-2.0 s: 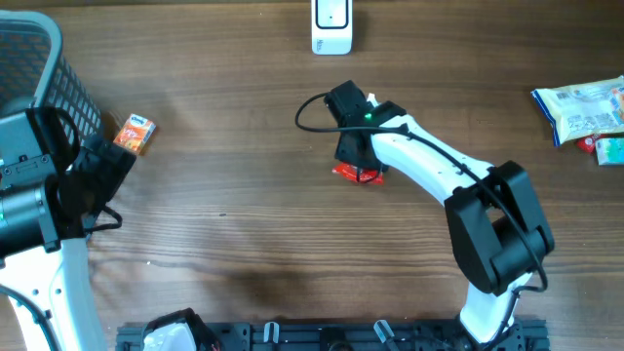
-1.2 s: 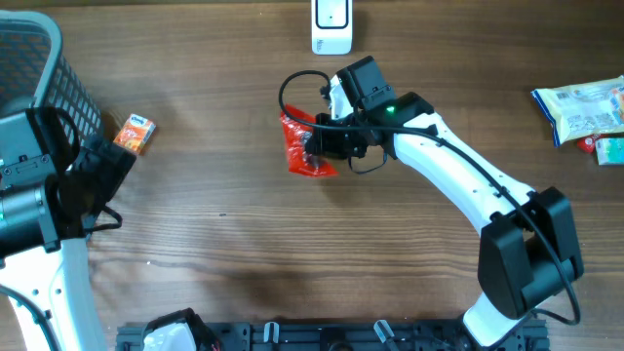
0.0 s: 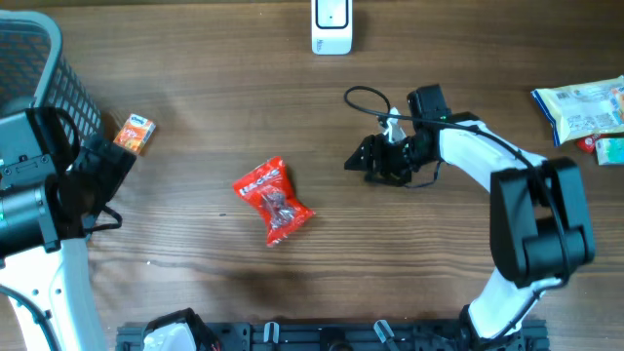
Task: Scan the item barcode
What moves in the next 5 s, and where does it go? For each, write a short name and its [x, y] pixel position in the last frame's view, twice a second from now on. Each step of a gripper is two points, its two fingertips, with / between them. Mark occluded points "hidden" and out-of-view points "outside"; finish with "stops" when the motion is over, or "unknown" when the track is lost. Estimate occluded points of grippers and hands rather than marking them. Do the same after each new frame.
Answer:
red Hacks candy packet: [273, 200] [272, 200] [270, 200] [268, 200] [264, 203] [260, 206] [269, 193] [291, 162] [310, 143] [322, 154] [348, 152]
robot's right gripper: [346, 166]/[364, 176] [278, 216]/[301, 196] [249, 249]/[273, 206] [255, 254]/[276, 210] [258, 268]/[266, 223] [259, 242]/[264, 214] [267, 221]/[267, 220] [285, 167]/[286, 166] [316, 144]/[317, 144] [318, 160]/[319, 160] [370, 136]/[375, 152]

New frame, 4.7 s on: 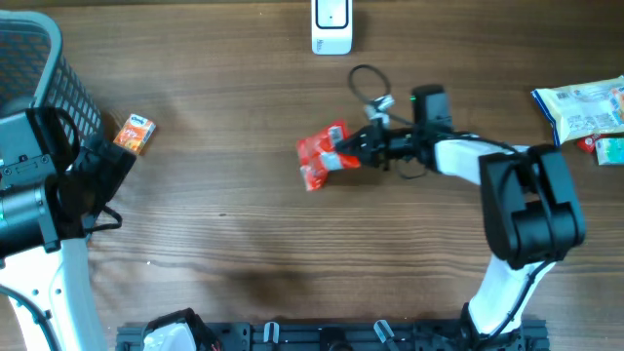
red Hacks candy packet: [327, 154] [363, 151] [365, 152] [366, 152] [364, 158] [362, 172] [359, 179] [355, 180] [336, 143] [330, 57] [355, 41]
robot's right gripper: [337, 149]/[338, 149] [375, 149]/[387, 169] [405, 181]/[434, 194] [399, 89]/[435, 81] [367, 134]/[383, 130] [367, 167]/[391, 170] [357, 170]/[382, 172] [363, 174]/[364, 175] [344, 133]/[344, 134] [342, 57]/[342, 57] [366, 40]/[366, 40]

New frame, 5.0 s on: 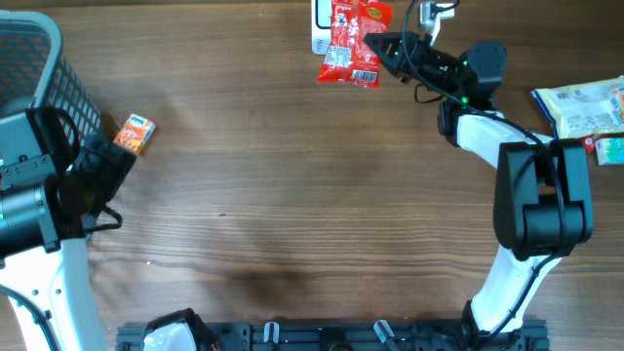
red Hacks candy packet: [355, 41] [362, 28] hidden hidden hidden [345, 15] [345, 12] [362, 19] [478, 58] [594, 97] [611, 103]
robot's right gripper: [366, 40]/[366, 40] [374, 25]/[374, 25] [372, 1]/[373, 1] outside [334, 5]/[335, 4] [335, 14]/[336, 13] [329, 8]/[330, 7] outside outside outside [585, 68]/outside

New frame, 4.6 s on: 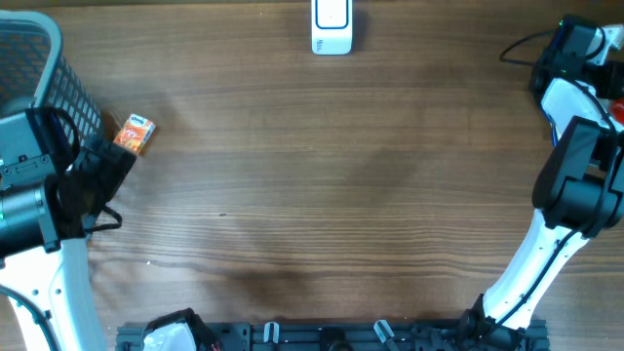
red Hacks candy packet: [617, 105] [609, 102] [601, 99] [593, 97] stops
robot's left gripper: [85, 211]/[118, 159] [85, 211]/[118, 159] [85, 212]/[118, 159] [85, 212]/[118, 159] [85, 211]/[118, 159] [88, 211]/[120, 159] [154, 176]/[198, 143] [116, 135]/[167, 114] [117, 132]/[165, 126] [137, 123]/[177, 124] [136, 113]/[168, 119]
robot's right gripper: [619, 80]/outside [566, 58]/[611, 56] [390, 60]/[436, 51] [231, 100]/[272, 89] [285, 111]/[327, 115] [361, 111]/[403, 124] [363, 110]/[405, 124] [363, 110]/[405, 123] [362, 104]/[403, 117] [359, 91]/[399, 105] [359, 91]/[399, 105]

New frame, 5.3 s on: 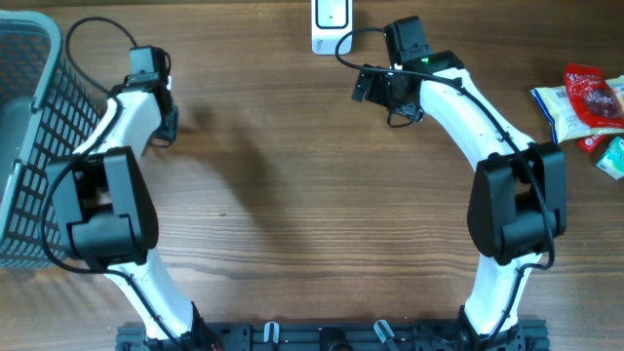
small orange tissue pack: hidden hidden [141, 135] [211, 137] [257, 143] [264, 144] [264, 144] [264, 144] [264, 144] [264, 144] hidden
robot's left gripper: [126, 123]/[159, 130] [133, 130]/[163, 135] [142, 134]/[157, 137] [210, 134]/[216, 136] [260, 109]/[285, 122] [141, 88]/[196, 77] [121, 123]/[173, 101] stops
robot's right gripper: [359, 91]/[399, 105] [359, 91]/[399, 105] [359, 91]/[399, 105] [359, 91]/[399, 105] [359, 91]/[399, 105] [358, 90]/[399, 104] [358, 62]/[374, 104] [336, 68]/[358, 106] [269, 114]/[310, 121] [235, 161]/[273, 159] [244, 152]/[280, 150]

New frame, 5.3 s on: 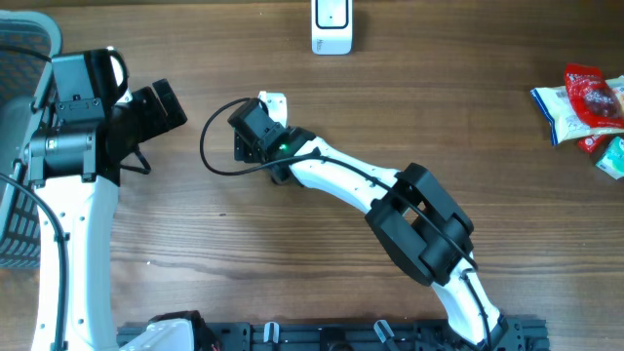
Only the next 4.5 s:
small orange tissue pack: hidden hidden hidden hidden hidden hidden hidden hidden [305, 145] [304, 173]
robot's right gripper: [243, 137]/[280, 137] [268, 145]/[300, 144] [286, 133]/[327, 124] [273, 153]/[297, 136] [282, 161]/[304, 145] [290, 156]/[306, 145] [304, 149]/[305, 148] [302, 148]/[303, 148] [309, 144]/[309, 144] [308, 167]/[316, 173]

